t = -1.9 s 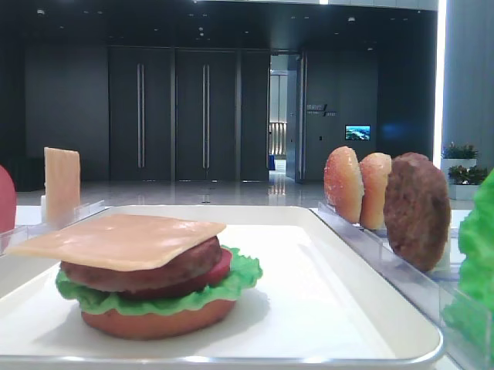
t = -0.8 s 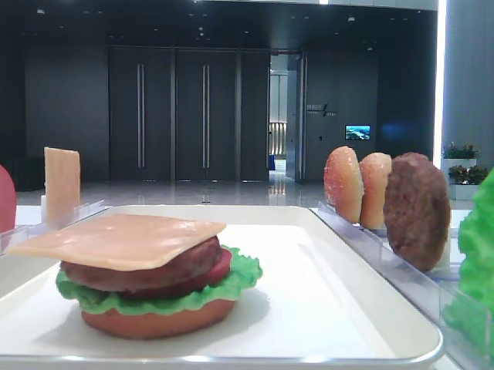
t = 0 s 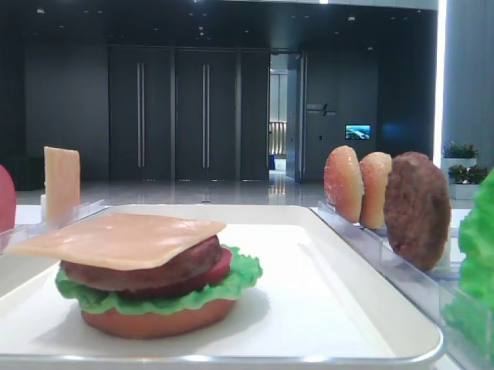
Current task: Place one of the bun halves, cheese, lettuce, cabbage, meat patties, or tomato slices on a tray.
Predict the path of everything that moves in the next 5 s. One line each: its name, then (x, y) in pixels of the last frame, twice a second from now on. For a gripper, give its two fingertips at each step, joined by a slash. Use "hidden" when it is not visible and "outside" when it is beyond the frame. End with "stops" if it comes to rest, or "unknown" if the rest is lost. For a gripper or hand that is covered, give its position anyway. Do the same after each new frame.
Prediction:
robot's right gripper: outside (465, 103)/outside (346, 95)/(390, 106) (276, 89)/(319, 105) (271, 133)/(314, 147) (281, 159)/(323, 170) (281, 160)/(322, 171) (283, 160)/(324, 171) (286, 171)/(327, 180) (287, 185)/(325, 193) (303, 189)/(320, 192)

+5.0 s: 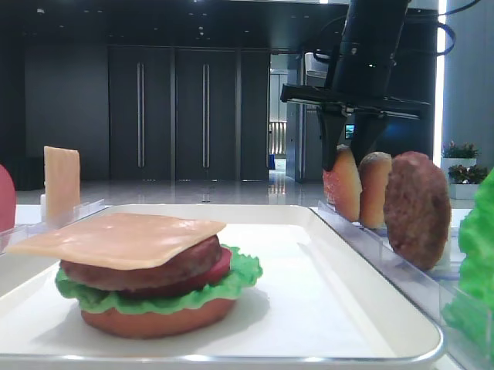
sesame top bun half: (342, 183) (342, 149) (335, 88) (304, 50) (226, 47) (156, 84) (121, 89) (104, 93) (102, 139) (106, 161) (109, 166)
robot's right gripper: (303, 189)/(320, 192) (302, 160)/(319, 164) (291, 79)/(308, 86) (251, 15)/(270, 33) outside/(169, 22) (94, 29)/(115, 64) (65, 27)/(81, 63) (49, 32)/(63, 68) (52, 86)/(66, 120) (59, 100)/(75, 132) (63, 106)/(79, 138)

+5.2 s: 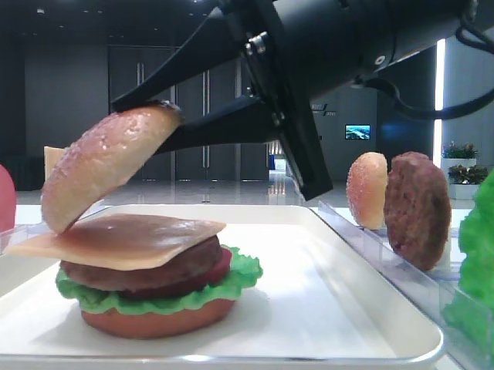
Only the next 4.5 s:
sesame top bun half: (110, 166) (122, 180) (143, 202) (146, 208) (148, 211) stops
robot's right gripper: (63, 107)/(78, 139) (62, 109)/(90, 160) (112, 150)/(169, 215) (166, 11)/(221, 81) (423, 90)/(480, 121) outside outside stops

